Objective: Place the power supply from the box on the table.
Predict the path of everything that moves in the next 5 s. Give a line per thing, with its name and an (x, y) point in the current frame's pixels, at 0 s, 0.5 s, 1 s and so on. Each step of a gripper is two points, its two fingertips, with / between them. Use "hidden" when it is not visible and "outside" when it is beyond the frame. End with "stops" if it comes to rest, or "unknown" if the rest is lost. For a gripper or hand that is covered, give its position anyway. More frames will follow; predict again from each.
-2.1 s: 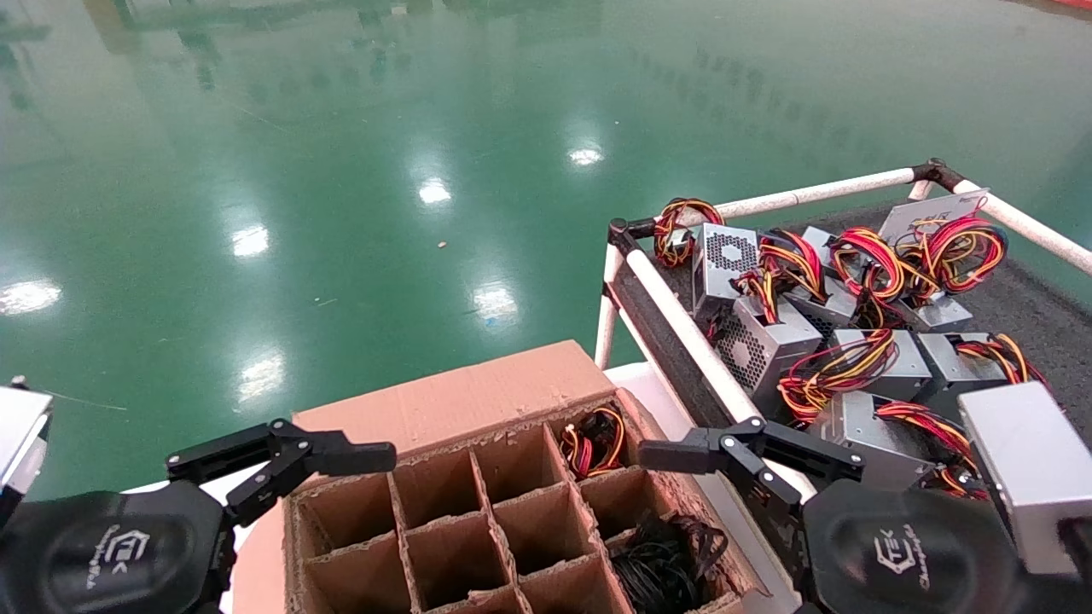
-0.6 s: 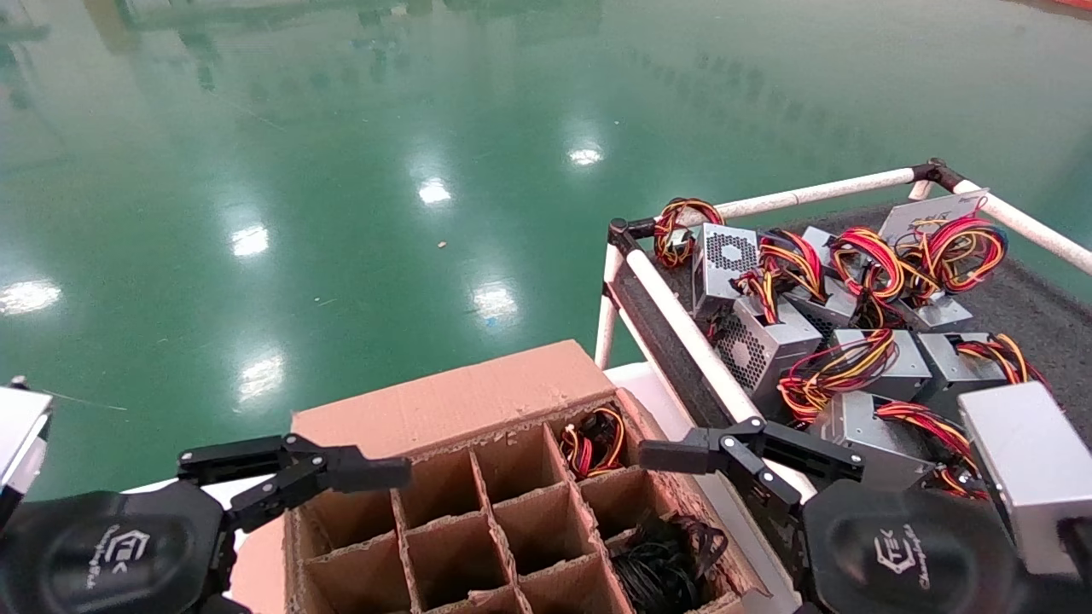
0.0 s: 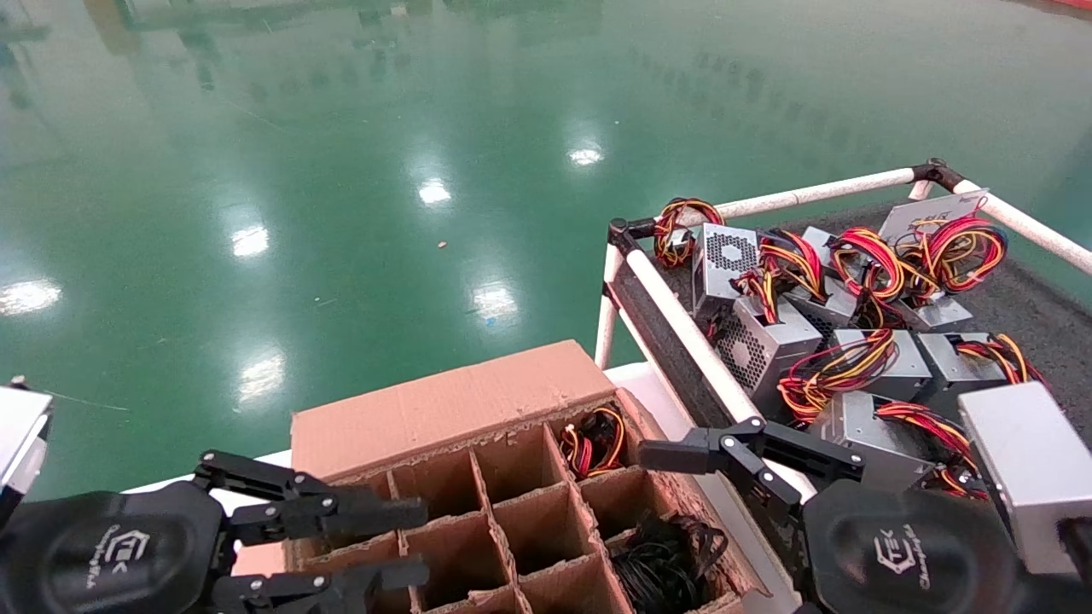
left gripper: (427, 510)/(428, 570) (425, 527)/(427, 553) (419, 513)/(422, 566) (413, 491)/(415, 588) (406, 468)/(409, 610) (401, 461)/(405, 612) (396, 457)/(401, 612) stops
right gripper: (640, 454)/(628, 612) (640, 454)/(628, 612) (587, 488)/(582, 612) (520, 531)/(526, 612) (453, 575)/(469, 612) (417, 579)/(431, 612) (387, 574)/(399, 612) (358, 584)/(370, 612) (344, 609)/(352, 612) (325, 612)/(330, 612) (315, 603)/(319, 610)

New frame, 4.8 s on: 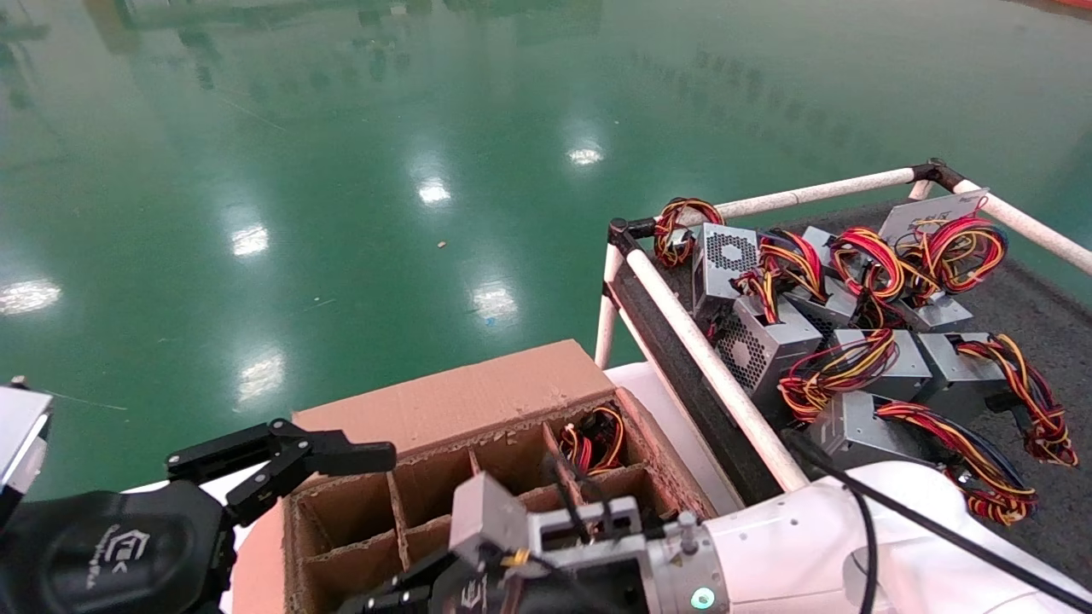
grey power supply with coloured cables: hidden (341, 597) (382, 585) (519, 481) (701, 321) (884, 162) (971, 180) (1058, 198) (1053, 217) (1024, 233) (990, 231)
right gripper: (307, 612)/(312, 612) (328, 587)/(328, 603) (390, 541)/(385, 569) outside outside outside outside outside outside outside outside

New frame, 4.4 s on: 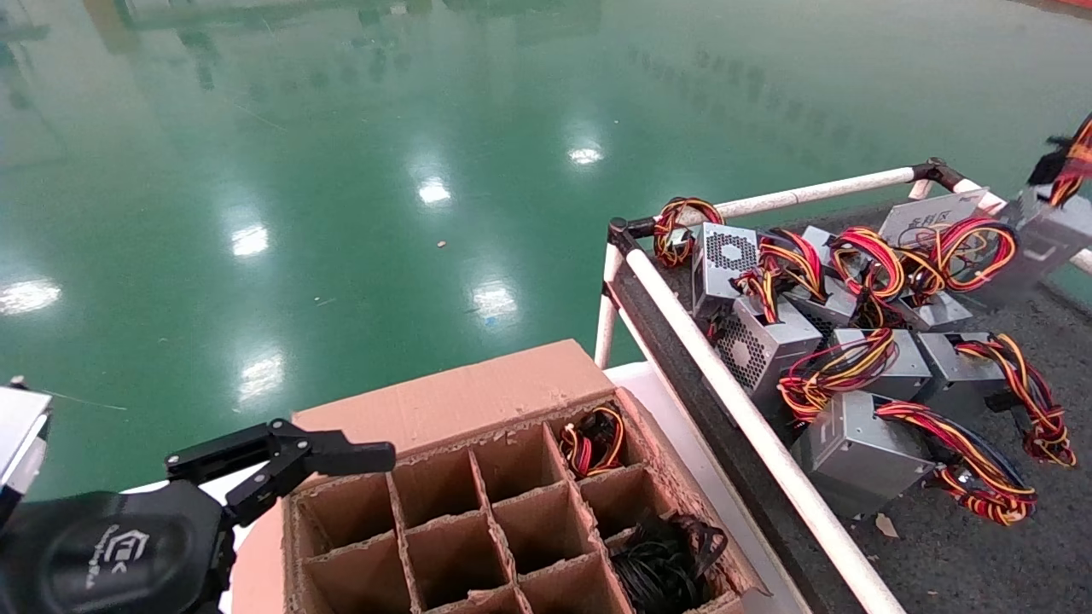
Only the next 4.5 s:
grey power supply with coloured cables: (1031, 234) (997, 232) (964, 230) (936, 229) (930, 229) (925, 229) (934, 227) stops
right gripper: outside outside outside (960, 156)/(952, 169) (951, 159)/(942, 173) (942, 162)/(932, 176) (950, 162)/(942, 176) (934, 163)/(920, 177) (880, 166)/(849, 180) (827, 169)/(778, 183)

